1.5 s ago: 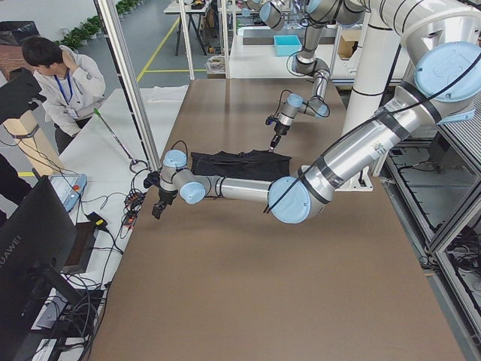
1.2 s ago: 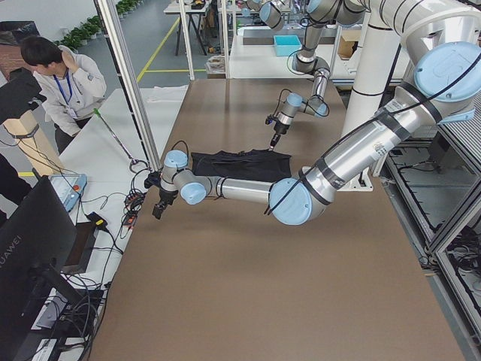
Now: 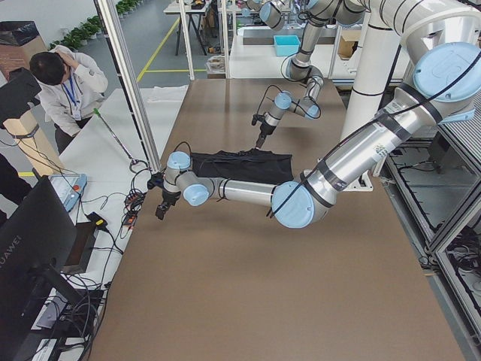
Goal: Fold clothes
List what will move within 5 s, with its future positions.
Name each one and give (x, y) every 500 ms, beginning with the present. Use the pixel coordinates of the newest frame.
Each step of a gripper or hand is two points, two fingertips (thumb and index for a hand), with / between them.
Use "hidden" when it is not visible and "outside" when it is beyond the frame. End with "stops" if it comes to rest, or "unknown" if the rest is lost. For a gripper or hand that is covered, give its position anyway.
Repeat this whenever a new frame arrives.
right gripper: (256, 149)/(258, 150) (246, 154)/(248, 155) (242, 158)/(244, 158) (242, 160)/(244, 160) (241, 162)/(243, 162) (240, 156)/(243, 157) (240, 149)/(242, 151) (241, 145)/(244, 147) (259, 150)/(263, 150) (279, 155)/(285, 156) (289, 157)/(295, 157)

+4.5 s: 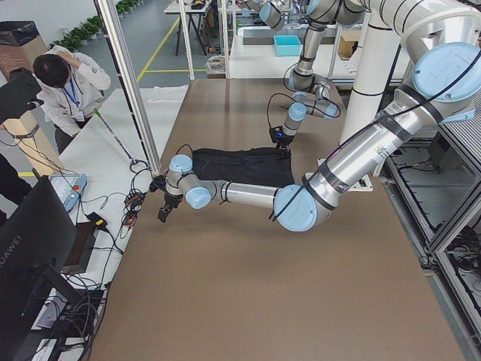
right gripper: (280, 156)/(286, 156) (289, 157)/(295, 157) (289, 158)/(295, 158) (289, 158)/(295, 158) (289, 158)/(293, 157) (288, 156)/(291, 156) (288, 155)/(290, 155) (287, 154)/(289, 154) (288, 151)/(291, 151) (289, 149)/(292, 149) (284, 149)/(287, 149)

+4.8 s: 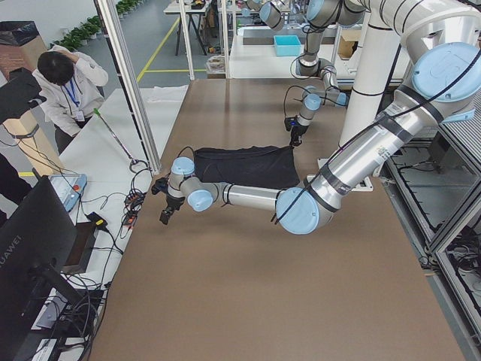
left gripper: (165, 225)/(162, 222) (165, 225)/(162, 222) (165, 225)/(162, 222) (166, 225)/(162, 222) (167, 224)/(163, 221) (167, 224)/(163, 221) (167, 224)/(163, 221) (167, 224)/(163, 221) (168, 224)/(164, 221) (169, 224)/(166, 221) (196, 216)/(192, 213)
right gripper: (290, 147)/(293, 147) (277, 151)/(279, 151) (263, 155)/(266, 155) (256, 151)/(259, 151) (250, 145)/(254, 145) (245, 145)/(249, 145) (241, 149)/(245, 149) (237, 152)/(240, 152) (231, 147)/(234, 147) (223, 137)/(226, 137) (225, 130)/(228, 131)
hand on the right: (62, 55)/(55, 50) (62, 55)/(55, 51) (62, 56)/(56, 51) (75, 77)/(69, 77) (90, 103)/(85, 108) (94, 110)/(90, 117) stops

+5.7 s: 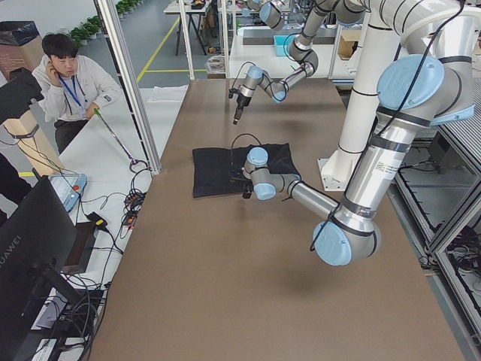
left gripper: (248, 199)/(244, 198) (256, 196)/(253, 195) (265, 194)/(261, 192) (272, 191)/(268, 190) (272, 194)/(268, 192) (271, 196)/(267, 194) (272, 198)/(268, 196) (291, 198)/(286, 195) (304, 199)/(298, 195) stops
right gripper: (233, 123)/(236, 125) (234, 124)/(237, 125) (234, 124)/(237, 126) (235, 125)/(238, 127) (237, 128)/(240, 129) (239, 131)/(242, 132) (242, 133)/(245, 135) (248, 139)/(251, 141) (252, 143)/(255, 144) stops

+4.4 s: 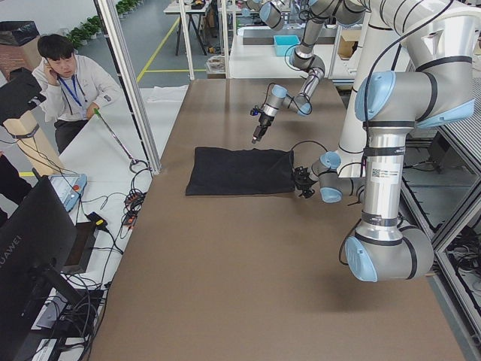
left gripper: (306, 199)/(299, 196) (304, 198)/(297, 195) (301, 197)/(295, 194) (300, 197)/(294, 194) (299, 197)/(293, 194) (298, 196)/(292, 193) (296, 195)/(291, 192) (295, 193)/(291, 191) stops
right gripper: (252, 143)/(255, 144) (252, 143)/(255, 144) (253, 143)/(256, 144) (253, 143)/(256, 144) (253, 143)/(256, 144) (253, 143)/(256, 144) (253, 143)/(256, 144) (257, 145)/(260, 146) (264, 148)/(267, 149) (269, 151)/(272, 152) (272, 152)/(275, 153)
hand on the left: (51, 71)/(47, 64) (51, 71)/(46, 64) (50, 71)/(46, 64) (50, 72)/(46, 64) (50, 72)/(47, 65) (51, 72)/(48, 65) (52, 71)/(49, 64) (53, 77)/(49, 73) (54, 89)/(49, 89) (52, 94)/(47, 96) (50, 97)/(45, 99)
hand on the right: (95, 111)/(90, 117) (95, 111)/(90, 117) (95, 111)/(90, 117) (95, 111)/(90, 117) (95, 111)/(90, 117) (95, 111)/(90, 117) (95, 111)/(90, 117) (88, 94)/(83, 96) (75, 65)/(70, 60) (68, 54)/(62, 47) (66, 52)/(59, 47)

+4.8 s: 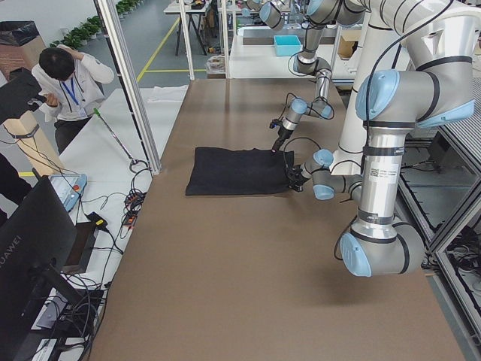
left gripper: (295, 190)/(292, 189) (295, 190)/(292, 189) (295, 190)/(292, 188) (293, 186)/(291, 185) (297, 173)/(295, 171) (284, 165)/(282, 163) (263, 160)/(261, 159) (243, 157)/(241, 155) (231, 162)/(228, 160) (218, 166)/(214, 165) (209, 170)/(204, 169)
right gripper: (271, 152)/(275, 153) (272, 152)/(275, 153) (272, 151)/(274, 152) (273, 147)/(275, 148) (283, 141)/(285, 142) (278, 137)/(280, 138) (266, 134)/(268, 134) (254, 131)/(256, 132) (245, 132)/(248, 133) (237, 133)/(239, 134) (230, 134)/(233, 135)
hand on the left: (50, 96)/(44, 97) (51, 99)/(46, 101) (52, 102)/(48, 104) stops
hand on the right: (66, 52)/(59, 47) (67, 53)/(59, 48) (67, 53)/(60, 49) (72, 55)/(65, 50) stops

